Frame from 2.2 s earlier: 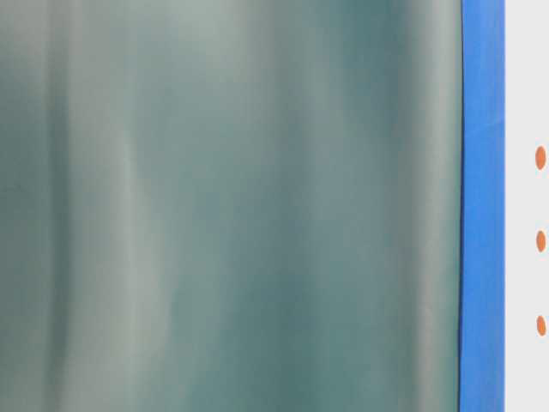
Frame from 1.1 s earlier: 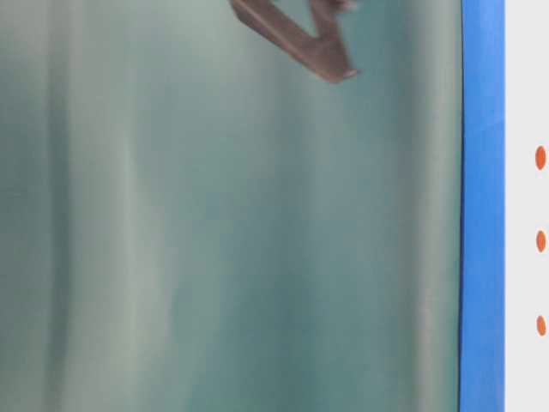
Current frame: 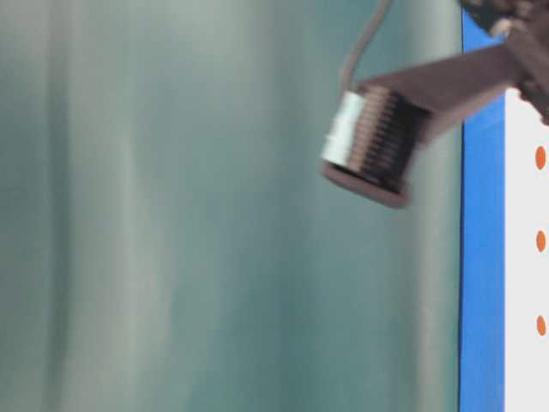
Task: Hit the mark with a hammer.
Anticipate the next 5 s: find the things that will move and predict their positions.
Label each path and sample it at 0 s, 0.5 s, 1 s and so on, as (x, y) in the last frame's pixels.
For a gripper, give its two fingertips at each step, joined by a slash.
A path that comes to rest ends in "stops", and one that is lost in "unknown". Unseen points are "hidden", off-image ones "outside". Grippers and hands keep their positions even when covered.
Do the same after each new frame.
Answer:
wooden mallet: hidden hidden hidden hidden (400, 257) (387, 259) (341, 282) (324, 289) (316, 290) (309, 290) (302, 290)
robot's right gripper: outside outside outside (470, 234)/(467, 234) (424, 247)/(422, 245) (400, 245)/(396, 243) (354, 270)/(343, 273) (325, 283)/(311, 286) (329, 280)/(316, 283) (317, 286)/(304, 289) (311, 288)/(298, 291)

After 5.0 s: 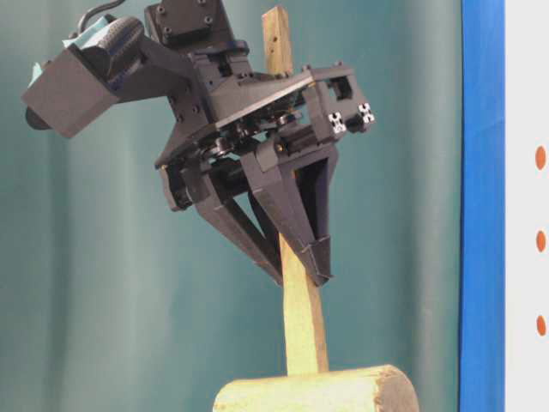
wooden mallet: (302, 290) (312, 286) (322, 282) (333, 278) (345, 275) (357, 272) (363, 270) (359, 270) (356, 264) (346, 246) (334, 227)
robot's left gripper: outside (264, 378)/(196, 398) (250, 377)/(214, 385) (260, 378)/(228, 385) (268, 382)/(266, 396) (264, 387)/(265, 403) (252, 391)/(252, 410) (250, 389)/(251, 408) (230, 397)/outside outside outside
robot's right gripper: (311, 288)/(298, 291) (315, 287)/(302, 289) (322, 284)/(308, 286) (362, 268)/(293, 279) (328, 248)/(301, 247) (393, 253)/(359, 248) (417, 260)/(386, 254) (397, 260)/(394, 260) (404, 246)/(402, 246) (373, 170)/(372, 170) (371, 166)/(370, 166)

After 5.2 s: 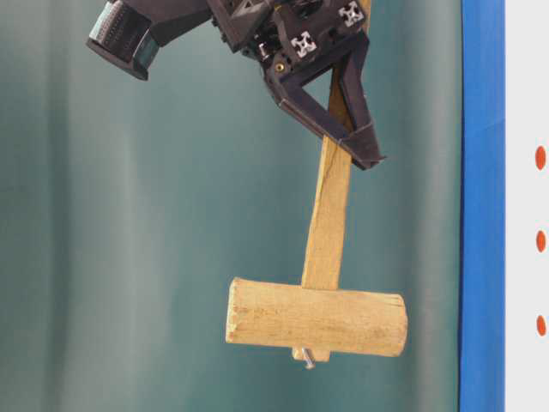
wooden mallet: (329, 219) (380, 224) (432, 228) (446, 217) (437, 196) (428, 176) (432, 155) (447, 135) (461, 116) (414, 118) (343, 142)
robot's right gripper: (369, 166)/(368, 165) (400, 170)/(399, 169) (525, 170)/(522, 169) (390, 139)/(388, 138) (377, 84)/(376, 85) (517, 81)/(514, 81) (379, 46)/(378, 47) (365, 6)/(364, 8) outside (401, 11)/(400, 13) (386, 42)/(385, 43)

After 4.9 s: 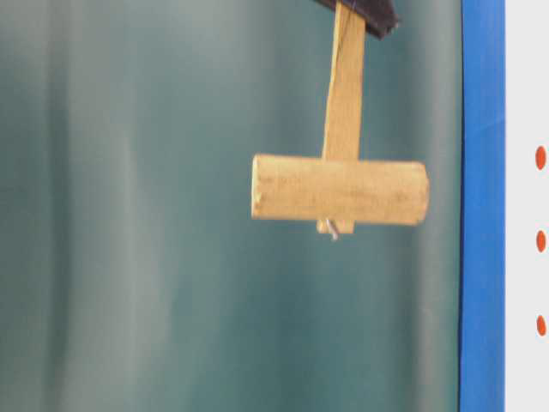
wooden mallet: (342, 133) (346, 176) (349, 219) (351, 246) (350, 249) (350, 249) (351, 249) (356, 250) (377, 250) (403, 249) (409, 249)
robot's left gripper: outside outside outside outside outside (276, 339)/(264, 355) (280, 336)/(275, 342) (283, 336)/(280, 343) (294, 340)/(289, 346) (334, 357)/(299, 347) (346, 364)/(298, 346)
robot's right gripper: (387, 26)/(386, 27) (400, 132)/(399, 132) (395, 175)/(394, 174) (387, 194)/(386, 193) (387, 194)/(386, 193) (388, 194)/(386, 193) (388, 194)/(387, 194) (389, 195)/(388, 194) (402, 195)/(386, 188) (386, 207)/(368, 199) (388, 225)/(364, 218)

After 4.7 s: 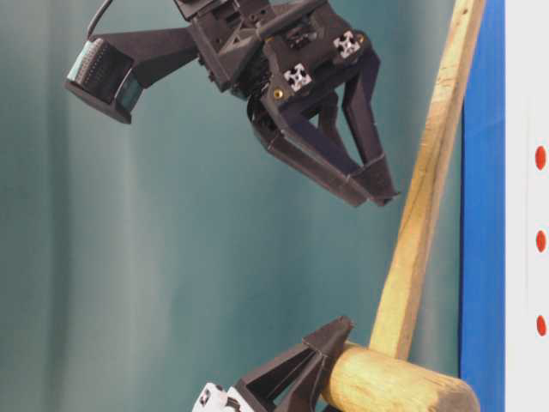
wooden mallet: (413, 249) (405, 249) (403, 251) (404, 251) (406, 249) (409, 245) (411, 241) (423, 247) (427, 259) hidden hidden
robot's left gripper: (344, 362)/(300, 347) (344, 364)/(295, 346) (344, 366)/(294, 349) (342, 365)/(293, 350) (349, 367)/(273, 344) (346, 388)/(264, 366) outside outside outside stops
robot's right gripper: (381, 210)/(362, 203) (429, 230)/(394, 225) (443, 241)/(426, 240) (439, 241)/(432, 240) (440, 241)/(433, 241) (447, 221)/(440, 221) (425, 162)/(420, 163) (436, 158)/(433, 158) (440, 157)/(440, 158) outside outside

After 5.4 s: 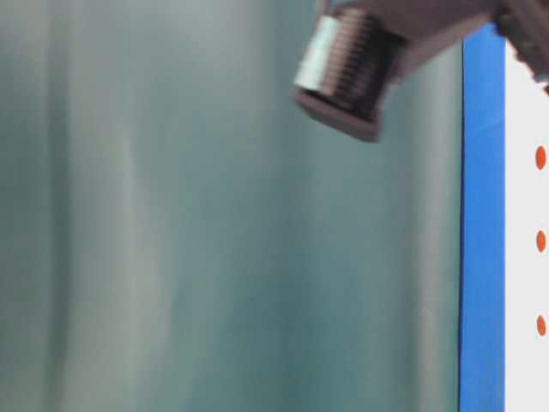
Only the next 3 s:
robot's right gripper: outside outside outside outside (334, 185)/(341, 195) (270, 95)/(279, 105) outside

